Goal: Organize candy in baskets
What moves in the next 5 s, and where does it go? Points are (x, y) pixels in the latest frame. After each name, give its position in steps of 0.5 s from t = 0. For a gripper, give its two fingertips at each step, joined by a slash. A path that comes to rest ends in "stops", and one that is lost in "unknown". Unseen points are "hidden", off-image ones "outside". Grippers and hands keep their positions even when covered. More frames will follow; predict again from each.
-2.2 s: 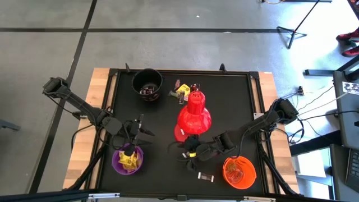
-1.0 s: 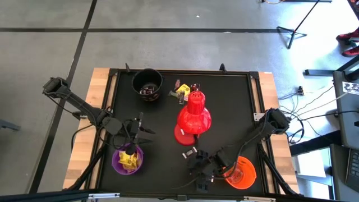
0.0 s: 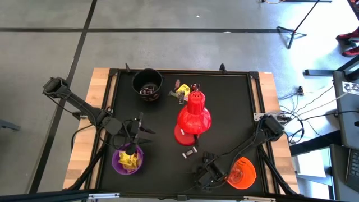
brown candy bar with white ends: hidden hidden hidden (192, 171) (165, 165) (165, 165) (165, 166) (164, 167) (164, 166) (165, 160) (165, 157)
right gripper: (202, 173)/(204, 181) (204, 175)/(205, 180) (204, 176)/(205, 178) (192, 170)/(193, 173) (168, 162)/(169, 164) (166, 163)/(168, 165) (166, 164)/(168, 166) (165, 163)/(167, 165) (165, 162)/(167, 165) (165, 158)/(166, 160) (165, 156)/(166, 158)

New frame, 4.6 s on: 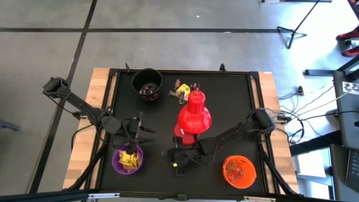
left gripper: (156, 132)/(154, 141) (156, 132)/(154, 141) (156, 132)/(154, 141) (156, 132)/(154, 141) (156, 132)/(154, 141) (157, 134)/(155, 142) (162, 138)/(159, 146) (166, 142)/(162, 150) (166, 141)/(163, 148) (165, 141)/(163, 146) (164, 142)/(163, 145)
right gripper: (165, 157)/(166, 159) (165, 155)/(166, 158) (165, 155)/(165, 158) (166, 153)/(167, 156) (167, 153)/(168, 156) (165, 151)/(166, 154) (164, 148)/(164, 151) (162, 144)/(163, 147) stops

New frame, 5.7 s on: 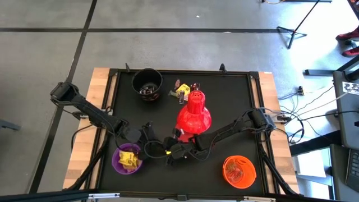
brown candy bar with white ends: hidden hidden (159, 145) (156, 137) (149, 117) hidden hidden hidden hidden hidden hidden
left gripper: (163, 144)/(162, 146) (162, 144)/(161, 146) (160, 144)/(159, 146) (159, 136)/(158, 138) (152, 116)/(152, 118) (146, 94)/(145, 96) (148, 85)/(147, 87) (155, 87)/(153, 91) (162, 92)/(160, 97) (165, 97)/(163, 105) (156, 106)/(156, 114)
right gripper: (160, 141)/(162, 149) (166, 142)/(168, 150) (173, 143)/(175, 152) (179, 143)/(180, 151) (184, 138)/(184, 146) (187, 137)/(187, 145) stops

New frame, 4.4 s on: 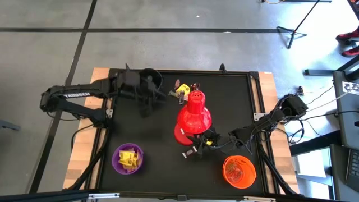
left gripper: (167, 95)/(165, 103) (158, 104)/(157, 112) (148, 113)/(150, 122) (141, 120)/(144, 129) (145, 122)/(146, 129) stops
right gripper: (186, 136)/(187, 144) (186, 136)/(186, 144) (187, 136)/(186, 143) (186, 136)/(186, 144) (185, 138)/(185, 146) (181, 145)/(183, 154) (182, 149)/(184, 157) (185, 149)/(188, 157) (187, 150)/(188, 156) stops

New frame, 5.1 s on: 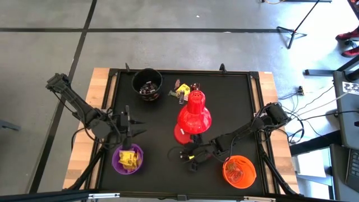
brown candy bar with white ends: (188, 154) (188, 154) (187, 154) (186, 153) (183, 155) (178, 152) (173, 148) (169, 145) stops
right gripper: (187, 153)/(187, 155) (187, 152)/(188, 155) (187, 152)/(188, 155) (187, 151)/(187, 154) (184, 153)/(185, 156) (179, 150)/(180, 153) (174, 145)/(175, 148) (169, 142)/(170, 145) stops

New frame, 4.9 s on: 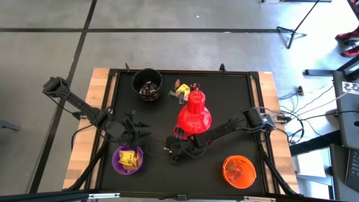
red desk lamp: (194, 117) (199, 102) (201, 89) (183, 91) (145, 111) (141, 98) (145, 96) stops

